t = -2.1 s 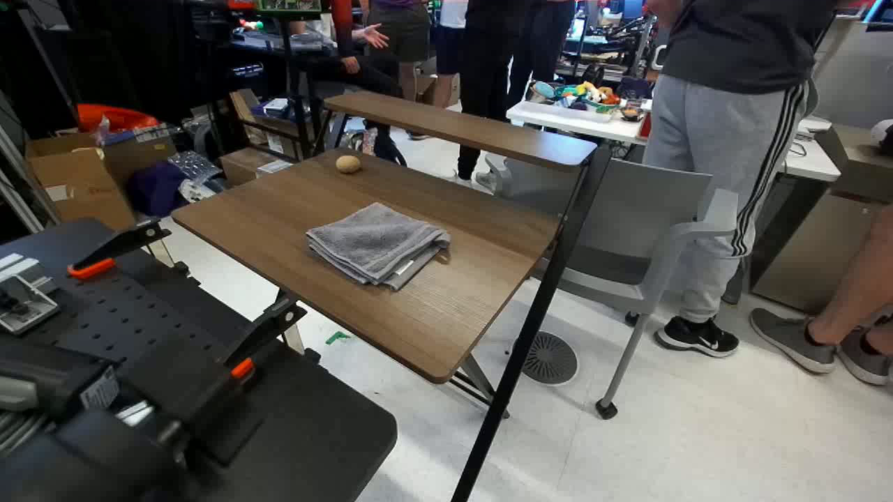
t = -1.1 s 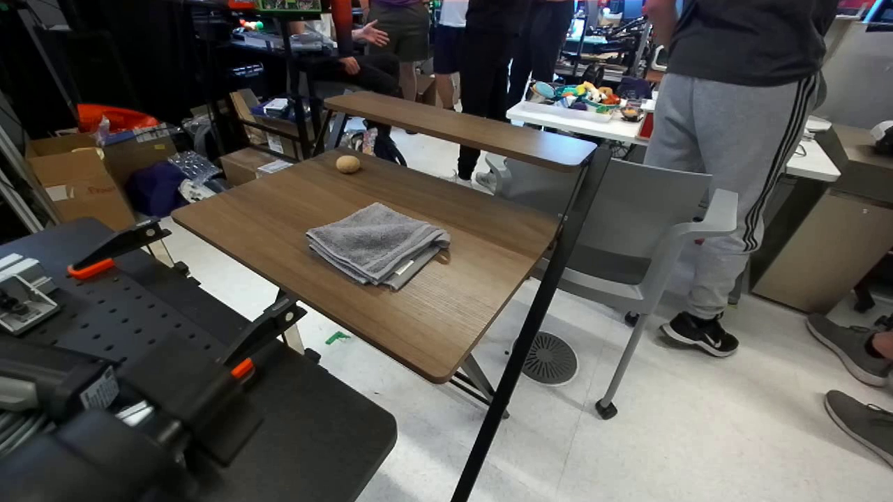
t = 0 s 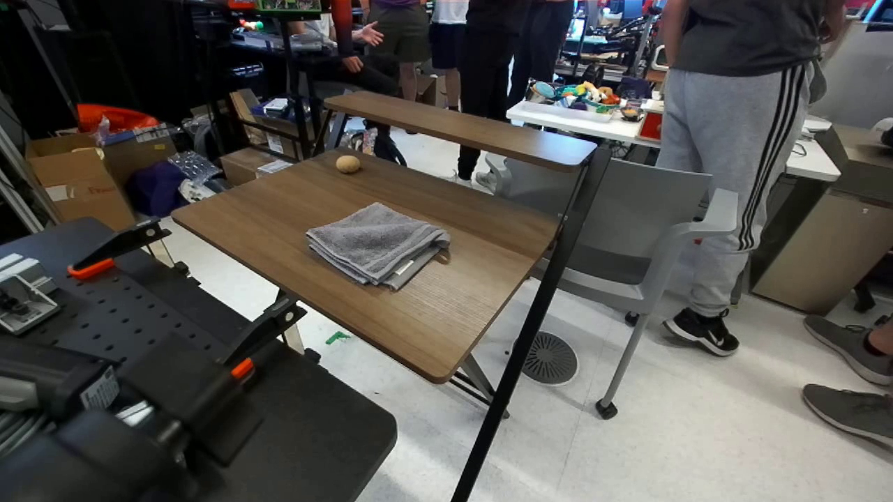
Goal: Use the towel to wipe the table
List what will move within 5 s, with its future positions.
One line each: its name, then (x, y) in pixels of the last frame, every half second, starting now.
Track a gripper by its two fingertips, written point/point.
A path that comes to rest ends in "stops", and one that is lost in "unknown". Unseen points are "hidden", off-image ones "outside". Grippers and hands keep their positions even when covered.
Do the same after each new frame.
folded gray towel: (378, 244) (378, 244) (378, 244) (378, 244) (378, 244) (379, 244) (384, 243) (390, 243) (407, 244) (455, 249) (464, 246)
gripper: outside (459, 50)/(398, 32) (422, 172)/(386, 147) (394, 211)/(366, 182) (400, 202)/(378, 169) (396, 234)/(384, 199) (384, 259)/(376, 226) (388, 266)/(384, 235) (416, 268)/(411, 237) (462, 266)/(456, 232) (460, 262)/(455, 229)

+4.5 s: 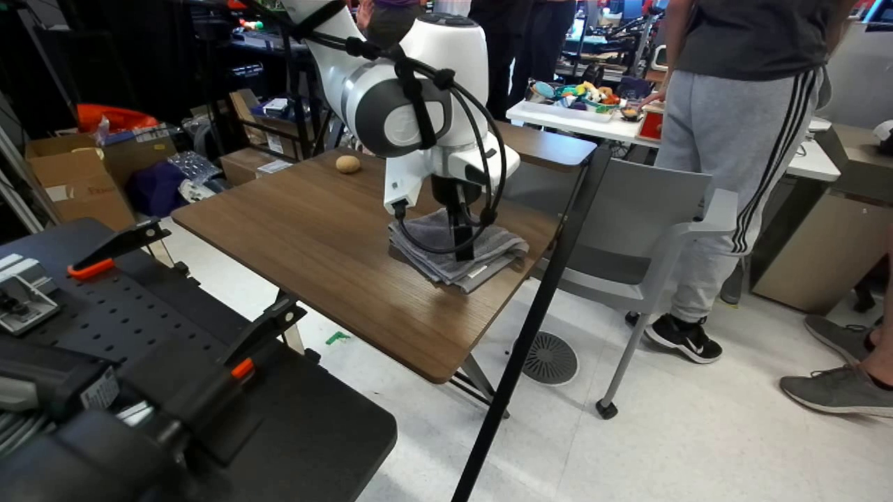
folded gray towel: (458, 250) (465, 245) (472, 241) (456, 237) (438, 236) (417, 241) (412, 244) (414, 245) (416, 258) (412, 278) (403, 273)
gripper: (462, 265)/(456, 232) (461, 262)/(456, 228) (494, 250)/(500, 217) (470, 256)/(486, 230) (456, 258)/(466, 233) (437, 263)/(437, 236) (440, 250)/(429, 220) (424, 252)/(410, 222) (421, 275)/(411, 245) (413, 307)/(404, 276) (412, 307)/(404, 276)

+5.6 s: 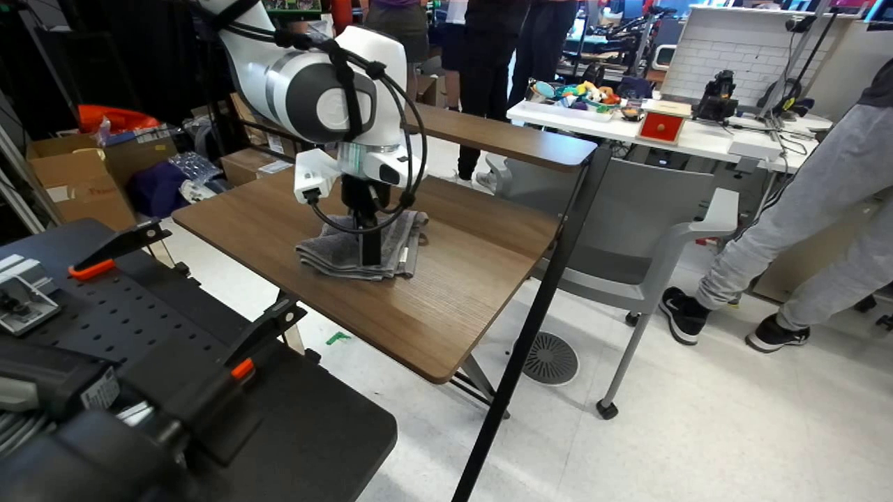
folded gray towel: (364, 244) (375, 231) (402, 220) (362, 222) (322, 223) (296, 224) (303, 220) (282, 212) (273, 208) (296, 206) (342, 224)
gripper: (366, 275)/(359, 248) (358, 259)/(354, 233) (396, 246)/(401, 220) (378, 242)/(379, 217) (327, 249)/(318, 224) (299, 254)/(285, 230) (321, 243)/(308, 218) (295, 240)/(279, 218) (264, 230)/(244, 210) (305, 233)/(291, 212) (354, 255)/(352, 231)

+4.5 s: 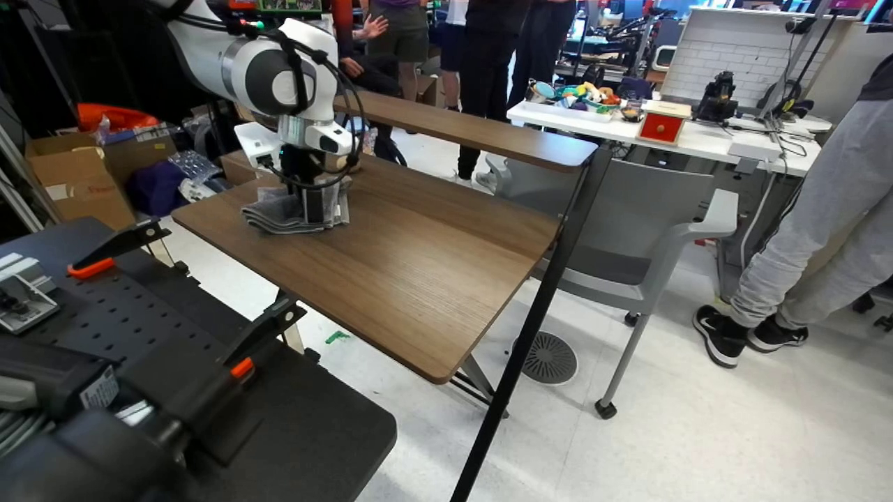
folded gray towel: (297, 206) (345, 225) (394, 244) (452, 264) (510, 283) (493, 256) (442, 225) stops
gripper: (308, 234)/(295, 213) (357, 257)/(355, 232) (379, 271)/(384, 242) (417, 282)/(425, 253) (509, 315)/(521, 281) (486, 282)/(497, 249) (424, 231)/(432, 199) (392, 187)/(390, 153) (391, 211)/(380, 179) (404, 233)/(386, 206) (405, 229)/(395, 205)

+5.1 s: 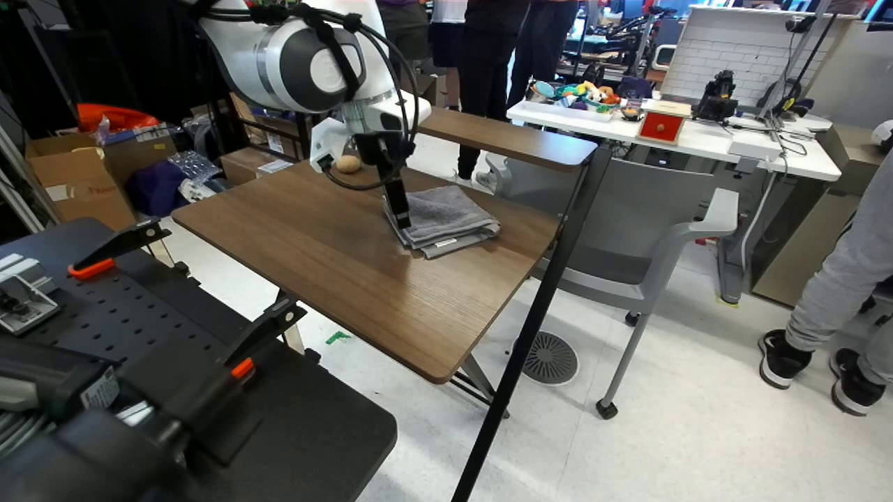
gripper: (405, 225)/(397, 202) (400, 216)/(399, 194) (404, 222)/(395, 202) (425, 199)/(398, 184) (428, 184)/(398, 169) (396, 170)/(361, 158) (367, 176)/(329, 165) (363, 173)/(326, 162) (362, 162)/(326, 151) (362, 167)/(329, 157) (360, 169)/(339, 163)

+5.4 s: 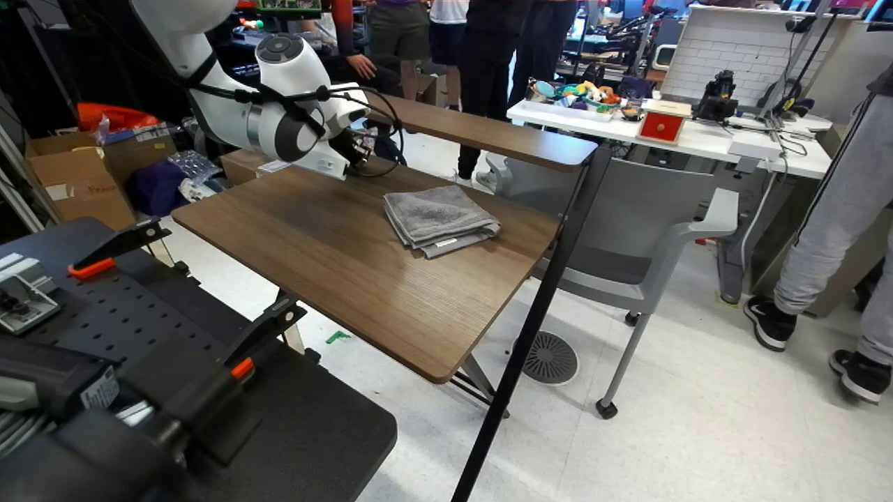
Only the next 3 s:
small tan potato: (354, 163) (374, 154) (415, 154) (463, 189) (487, 238) (480, 249) (469, 251)
gripper: (358, 168)/(351, 166) (373, 164)/(369, 163) (419, 149)/(415, 147) (463, 197)/(460, 194) (495, 250)/(493, 248) (475, 258)/(475, 256) (466, 253)/(465, 248)

